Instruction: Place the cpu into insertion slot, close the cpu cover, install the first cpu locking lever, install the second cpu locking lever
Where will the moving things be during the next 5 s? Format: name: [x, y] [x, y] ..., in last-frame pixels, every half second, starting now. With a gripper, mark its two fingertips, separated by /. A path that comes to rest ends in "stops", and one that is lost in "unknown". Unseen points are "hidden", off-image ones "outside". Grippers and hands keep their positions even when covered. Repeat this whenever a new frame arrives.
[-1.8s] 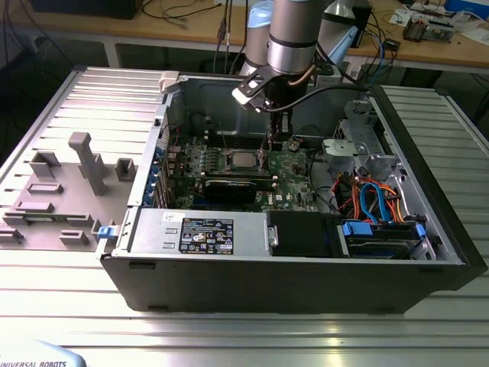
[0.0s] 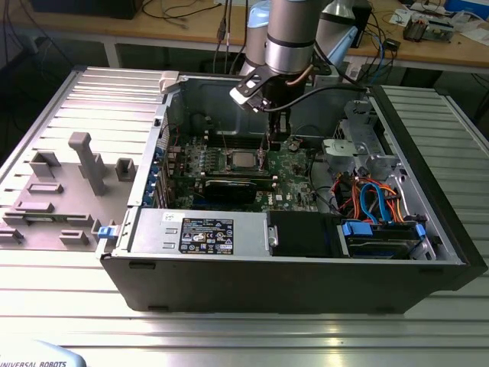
metal CPU socket cover: [262, 151] [262, 151] [262, 151] [261, 151] [261, 151] [259, 152] [254, 154] [249, 156] [244, 158] stops

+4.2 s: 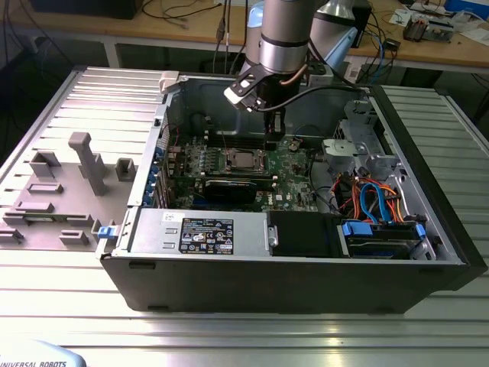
gripper: [269, 149]/[269, 149] [268, 149]/[268, 149] [266, 149]/[266, 149] [264, 149]/[264, 149] [264, 149]/[264, 149] [263, 149]/[263, 149] [255, 150]/[255, 150] [249, 152]/[249, 152] stops

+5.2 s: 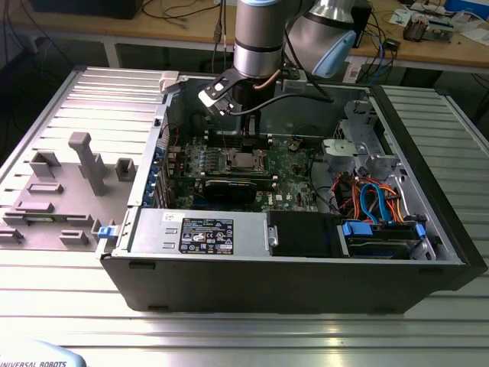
gripper: [247, 152]/[246, 152] [245, 152]/[245, 152] [243, 152]/[243, 152] [238, 155]/[238, 155] [236, 157]/[236, 157] [235, 160]/[235, 159] stops

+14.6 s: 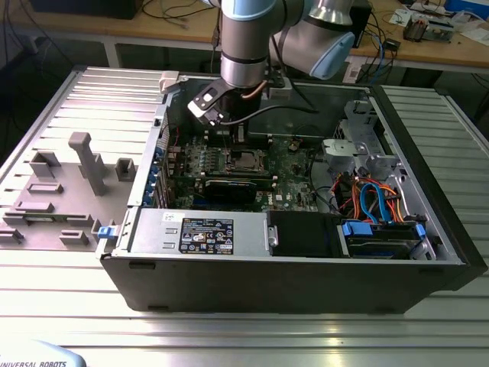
gripper: [236, 157]/[236, 157] [240, 157]/[239, 157] [241, 157]/[241, 157] [241, 158]/[241, 157] [241, 157]/[241, 157] [241, 155]/[241, 155] [241, 151]/[241, 151] [242, 147]/[242, 147] stops

